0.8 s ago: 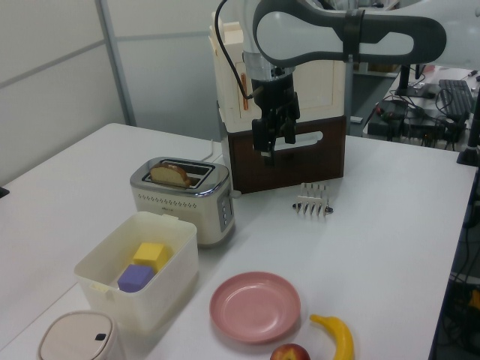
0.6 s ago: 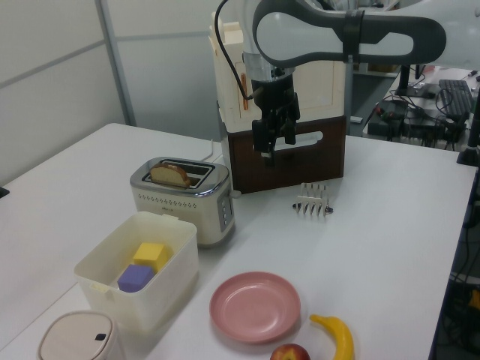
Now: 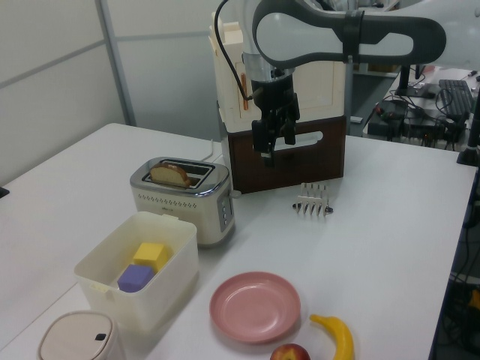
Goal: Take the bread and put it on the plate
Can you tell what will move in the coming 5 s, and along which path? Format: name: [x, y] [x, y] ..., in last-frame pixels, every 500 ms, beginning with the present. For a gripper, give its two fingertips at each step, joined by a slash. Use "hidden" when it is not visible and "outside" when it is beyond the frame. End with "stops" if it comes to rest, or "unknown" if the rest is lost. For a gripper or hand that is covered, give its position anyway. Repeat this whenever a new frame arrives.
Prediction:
slice of bread: [172, 190] [172, 190] [172, 190] [172, 190] [172, 190] [170, 185] [162, 159] [159, 117] [181, 144] [210, 188] [242, 236]
gripper: [290, 144]/[271, 165] [269, 139]/[249, 159] [236, 147]/[216, 166] [206, 158]/[185, 176] [191, 168]/[174, 183] [182, 177]/[180, 179] [173, 152]/[171, 153] [169, 100]/[167, 101] [187, 122]/[185, 124] [215, 165]/[213, 166] [242, 210]/[241, 213]

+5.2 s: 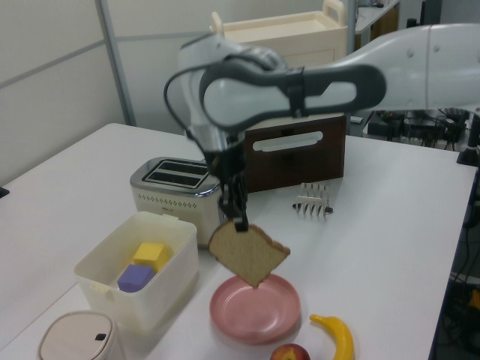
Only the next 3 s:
slice of bread: [247, 254] [250, 283] [250, 296] [257, 305] stops
gripper: [243, 227]/[242, 229] [249, 257]/[248, 260] [258, 252]/[254, 271] [258, 229]/[253, 254] [250, 190]/[241, 215] [264, 153]/[244, 177] [287, 138]/[265, 156]

